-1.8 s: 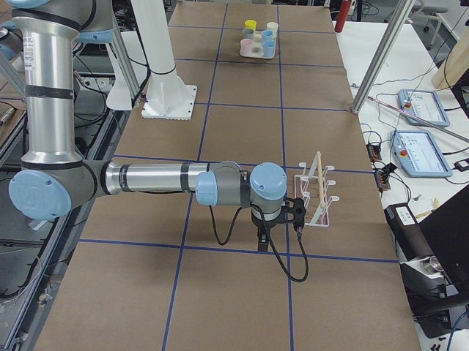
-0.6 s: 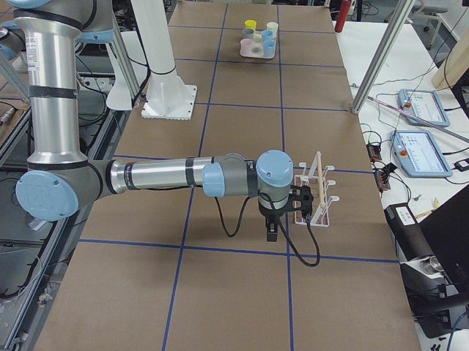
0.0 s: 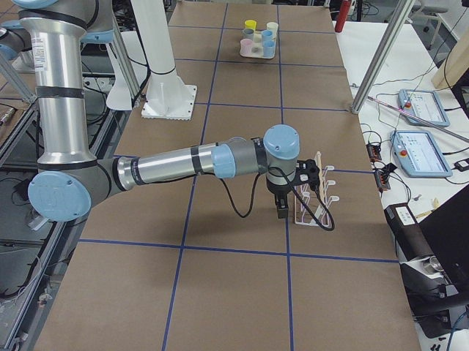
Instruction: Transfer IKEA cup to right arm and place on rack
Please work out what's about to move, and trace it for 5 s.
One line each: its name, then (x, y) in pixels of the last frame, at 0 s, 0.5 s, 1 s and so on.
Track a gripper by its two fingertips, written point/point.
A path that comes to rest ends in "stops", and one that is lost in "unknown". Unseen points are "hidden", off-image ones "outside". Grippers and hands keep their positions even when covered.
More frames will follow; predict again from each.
white cup: (272, 29) (272, 29) (272, 29) (272, 29) (272, 29) (272, 29) (273, 28) (281, 20) (289, 11) (296, 5) (302, 8)
robot's left gripper: outside outside/(276, 3) (278, 8)/(275, 13) (277, 14)/(275, 19) (276, 21)/(274, 26) (275, 23)/(273, 28) (274, 25)/(273, 27) (273, 25)/(273, 25) (282, 11)/(282, 11) outside outside
robot's right gripper: (277, 190)/(281, 214) (281, 168)/(285, 192) (292, 138)/(292, 162) (298, 123)/(299, 147) (304, 116)/(307, 140) (304, 115)/(308, 138) (304, 114)/(308, 138) (304, 114)/(308, 138) (305, 112)/(309, 136) (313, 107)/(315, 130) (320, 89)/(317, 112)

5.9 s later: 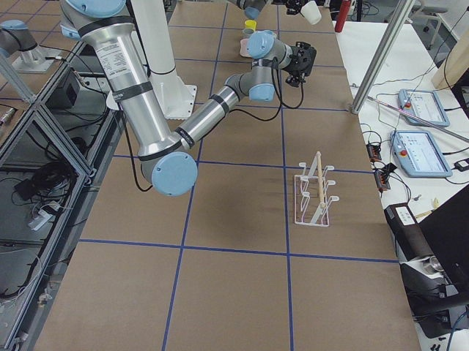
white cup: (311, 12) (311, 19) (309, 25) (306, 30) (302, 35) (298, 39) (294, 43) (292, 44) stops
robot's left gripper: (306, 15)/(306, 15) (304, 26)/(304, 25) (305, 31)/(305, 30) (299, 37)/(300, 36) (294, 43)/(294, 43) (291, 45)/(292, 44) (287, 49)/(287, 48) (285, 50)/(285, 50) stops
robot's right gripper: (311, 58)/(304, 81) (300, 42)/(293, 64) (292, 35)/(286, 56) (291, 35)/(285, 56) (293, 36)/(287, 57) stops

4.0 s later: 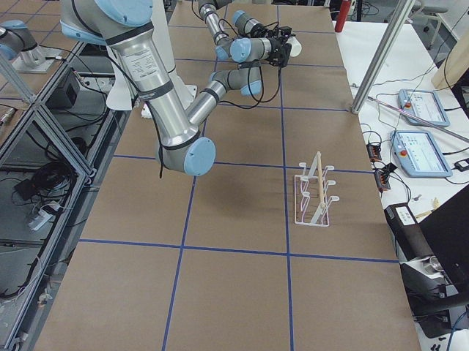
white cup: (291, 45) (290, 45) (290, 45) (291, 46) (303, 62) (318, 83) (333, 104) (326, 136) (317, 160) (313, 165) (309, 171)
robot's left gripper: (283, 50)/(283, 50) (282, 50)/(282, 50) (281, 49)/(282, 49) (278, 54)/(284, 45) (274, 57)/(285, 38) (275, 54)/(284, 35) (278, 57)/(284, 40) (278, 53)/(283, 40) (276, 49)/(280, 39) stops
robot's right gripper: (294, 36)/(288, 56) (294, 35)/(288, 56) (295, 36)/(289, 56) (296, 39)/(291, 54) (302, 39)/(297, 55) (321, 55)/(318, 72) (341, 93)/(339, 110) (334, 141)/(330, 152) (323, 156)/(320, 166) (314, 164)/(311, 173) (313, 169)/(310, 178)

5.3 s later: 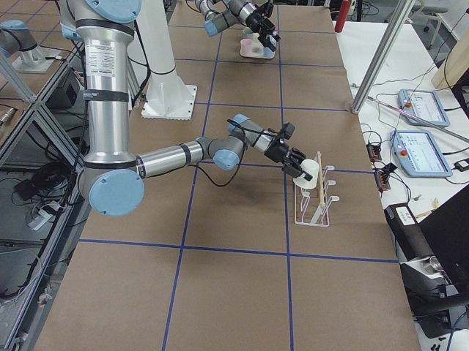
white cup: (306, 174) (307, 178) (307, 183) (308, 186) (307, 188) (307, 189) (306, 190) (305, 194) (304, 200) stops
robot's left gripper: (275, 50)/(279, 40) (275, 50)/(279, 40) (275, 50)/(279, 40) (275, 50)/(279, 40) (275, 50)/(279, 40) (275, 50)/(279, 40) (275, 50)/(279, 40) (275, 50)/(279, 40) (274, 48)/(278, 38) (272, 35)/(275, 27) (272, 21)/(272, 20)
robot's right gripper: (314, 170)/(312, 179) (316, 173)/(314, 183) (316, 179)/(313, 188) (315, 183)/(312, 192) (315, 184)/(312, 193) (314, 185)/(312, 194) (314, 186)/(311, 195) (312, 183)/(309, 196) (314, 175)/(310, 189) (314, 144)/(310, 161) (302, 118)/(299, 138)

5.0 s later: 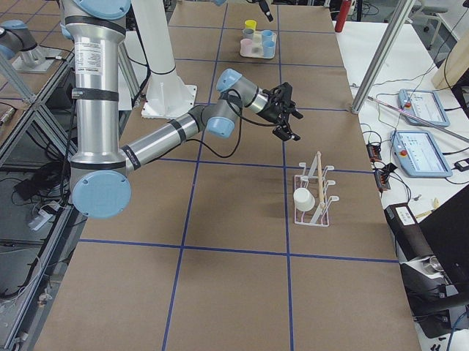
light blue cup: (267, 37) (267, 37) (267, 37) (267, 37) (267, 37) (267, 37) (267, 37) (267, 38) (268, 37) (280, 25) (291, 12)
robot's left gripper: (272, 21)/(272, 20) (273, 12)/(268, 16) (276, 9)/(270, 15) (282, 16)/(276, 23) (280, 20)/(274, 27) (275, 26)/(269, 32) (274, 29)/(269, 33) (272, 31)/(269, 34) (271, 33)/(270, 34) (272, 28)/(272, 28) (288, 7)/(288, 7)
robot's right gripper: (302, 118)/(299, 138) (297, 102)/(294, 124) (294, 85)/(291, 108) (295, 82)/(291, 105) stops

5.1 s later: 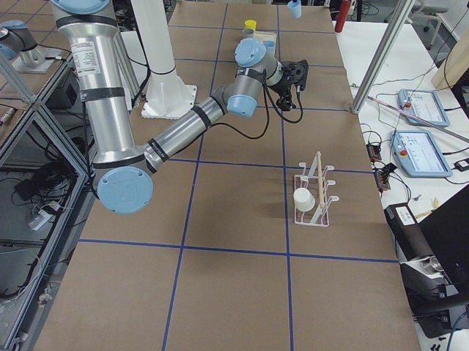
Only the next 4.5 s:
light blue cup: (295, 9) (295, 12) (295, 16) (294, 17) (290, 12) (287, 11) (285, 18) (283, 25) (281, 30) (279, 33)
robot's left gripper: (295, 2)/(295, 2) outside (303, 8)/(303, 8) (289, 19)/(289, 19) (283, 16)/(283, 15) (282, 16)/(282, 15) (278, 23)/(278, 23) (274, 30)/(275, 30) (274, 35)/(275, 35) (272, 38)/(272, 37)
robot's right gripper: (298, 83)/(294, 106) (302, 74)/(298, 97) (307, 59)/(301, 83) (307, 50)/(299, 74) (299, 42)/(291, 64) (289, 34)/(282, 55) (285, 32)/(279, 52) (286, 32)/(280, 52) stops

